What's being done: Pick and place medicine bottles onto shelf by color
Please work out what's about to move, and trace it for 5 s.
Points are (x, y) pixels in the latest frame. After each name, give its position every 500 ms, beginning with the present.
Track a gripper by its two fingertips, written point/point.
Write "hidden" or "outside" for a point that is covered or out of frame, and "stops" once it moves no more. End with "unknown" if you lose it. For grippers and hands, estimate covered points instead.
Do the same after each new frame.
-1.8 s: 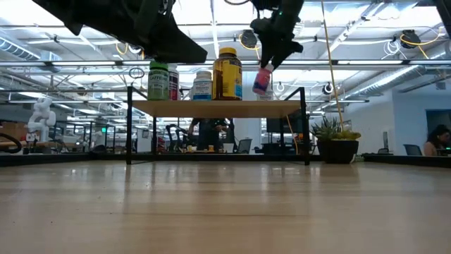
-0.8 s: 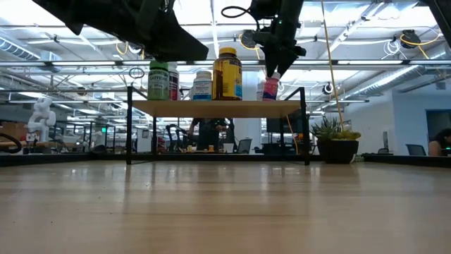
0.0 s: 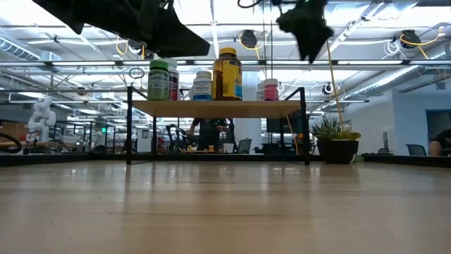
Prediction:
blue Tums bottle: hidden hidden hidden hidden hidden hidden (355, 45) (278, 62) (277, 83) (275, 84) (271, 85)
robot's left gripper: (215, 36)/(218, 29) (216, 29)/(217, 21) (219, 18)/(217, 5) outside outside outside (212, 3)/outside (207, 37)/(208, 28) stops
robot's right gripper: (303, 60)/(310, 63) (394, 48)/(397, 55) outside outside outside outside (348, 31)/(347, 41) (283, 56)/(281, 60) (282, 76)/(279, 78) (280, 77)/(277, 79) (277, 75)/(274, 78)

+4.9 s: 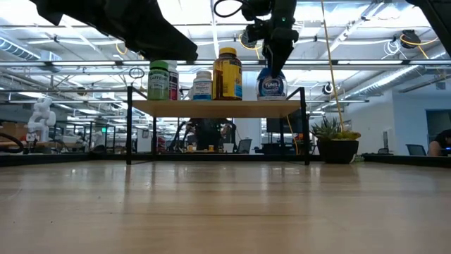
robot's left gripper: (206, 37)/(207, 27) (206, 37)/(207, 27) (206, 37)/(207, 27) (213, 31)/(213, 18) outside outside outside outside outside outside outside
robot's right gripper: (277, 75)/(274, 78) (279, 72)/(276, 73) (279, 39)/(277, 47) (296, 61)/(293, 68) (283, 30)/(281, 45) outside outside outside/(322, 9) outside outside outside

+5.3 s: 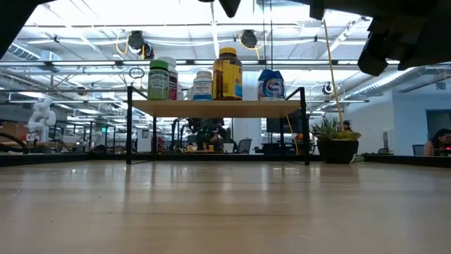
white melatonin bottle with teal stripe: hidden hidden hidden hidden hidden hidden (427, 170) (409, 169) (407, 168) (404, 167) (415, 155)
robot's left gripper: outside outside outside outside outside outside outside (418, 47)/outside (363, 97)/(432, 78) (366, 98)/(408, 87) (386, 85)/(435, 68)

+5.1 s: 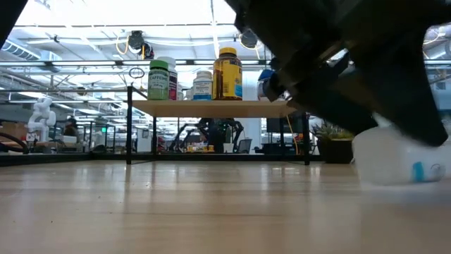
white melatonin bottle with teal stripe: (417, 153) hidden hidden hidden hidden hidden (292, 7) (288, 36) (274, 75) (272, 83) (272, 84)
robot's left gripper: (390, 81)/(442, 63) outside outside outside outside outside (264, 24)/outside (233, 73)/(259, 52) (243, 74)/(268, 54) stops
robot's right gripper: outside outside outside outside outside outside outside (277, 18)/(278, 24) (272, 58)/(272, 62) (271, 70)/(270, 73) (271, 71)/(271, 75)

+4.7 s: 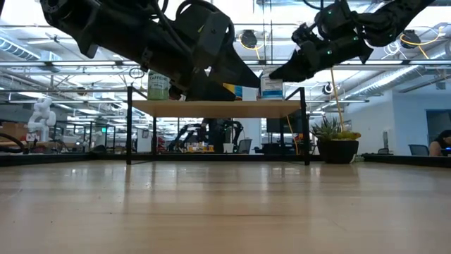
robot's left gripper: (243, 76)/(268, 57) (242, 77)/(267, 58) (242, 77)/(267, 57) (241, 15)/outside (249, 32)/(253, 25) (191, 29)/(191, 28) (144, 29)/(144, 28) (135, 43)/(135, 43) (128, 42)/(128, 42) (124, 37)/(124, 36) (119, 26)/(119, 25)
robot's right gripper: (271, 72)/(271, 76) (271, 70)/(272, 73) (275, 62)/(275, 64) (285, 16)/(282, 24) (304, 15)/(303, 16) (323, 22)/(323, 22) (333, 12)/(333, 12) (334, 25)/(334, 25) (346, 19)/(346, 19) (363, 17)/(363, 17) (365, 18)/(365, 18)

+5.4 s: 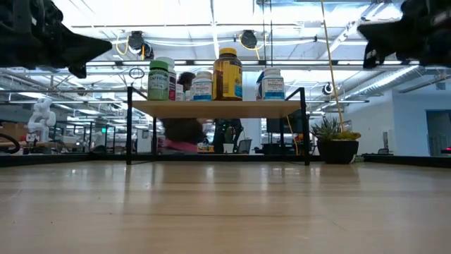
robot's left gripper: (119, 27)/(119, 26) (120, 38)/(120, 37) stops

